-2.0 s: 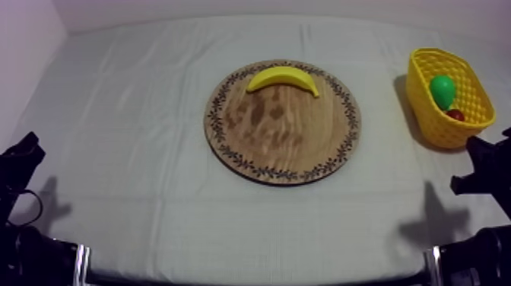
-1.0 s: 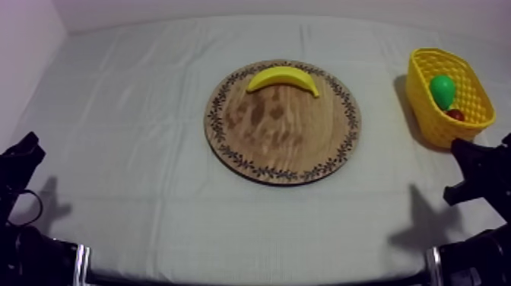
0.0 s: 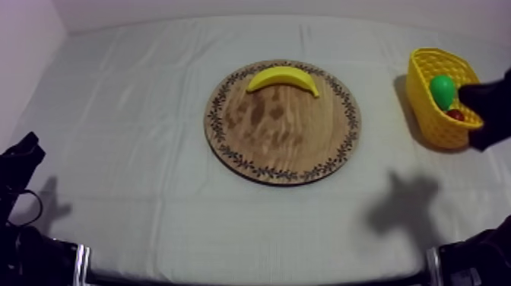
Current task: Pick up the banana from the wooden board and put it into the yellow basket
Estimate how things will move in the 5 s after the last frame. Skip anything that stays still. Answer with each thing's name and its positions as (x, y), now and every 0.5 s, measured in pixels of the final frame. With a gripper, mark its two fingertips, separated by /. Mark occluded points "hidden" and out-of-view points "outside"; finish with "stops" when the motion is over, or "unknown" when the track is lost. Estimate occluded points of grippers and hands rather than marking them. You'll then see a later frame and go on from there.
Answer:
yellow banana: (283, 77) (283, 77) (283, 77) (283, 77) (283, 77) (283, 77) (283, 77) (283, 77) (283, 79) (283, 78) (290, 52)
robot's right gripper: (449, 96)/(449, 96) (420, 11)/(420, 10) (353, 3)/outside (321, 25)/(329, 8) (301, 39)/outside (285, 73)/(301, 32) (272, 88)/(285, 51) (273, 100)/(285, 67) (272, 94)/(277, 79) (272, 92)/(277, 80) (280, 63)/(285, 51)

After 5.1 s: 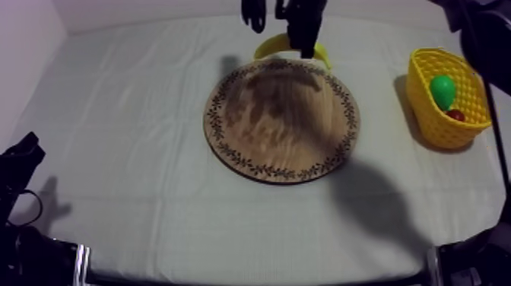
yellow banana: (292, 46) (303, 22) (374, 27) (446, 32) (458, 50) (455, 71) (450, 99) (444, 105) stops
robot's right gripper: (283, 57)/(288, 45) (295, 35)/(300, 22) (348, 28)/(357, 18) (433, 35)/(445, 29) (458, 48)/(470, 45) (443, 71)/(455, 69) (425, 94)/(445, 93) (425, 86)/(463, 85) (457, 59)/(481, 60) (495, 72)/(497, 72) (494, 94)/(494, 94)

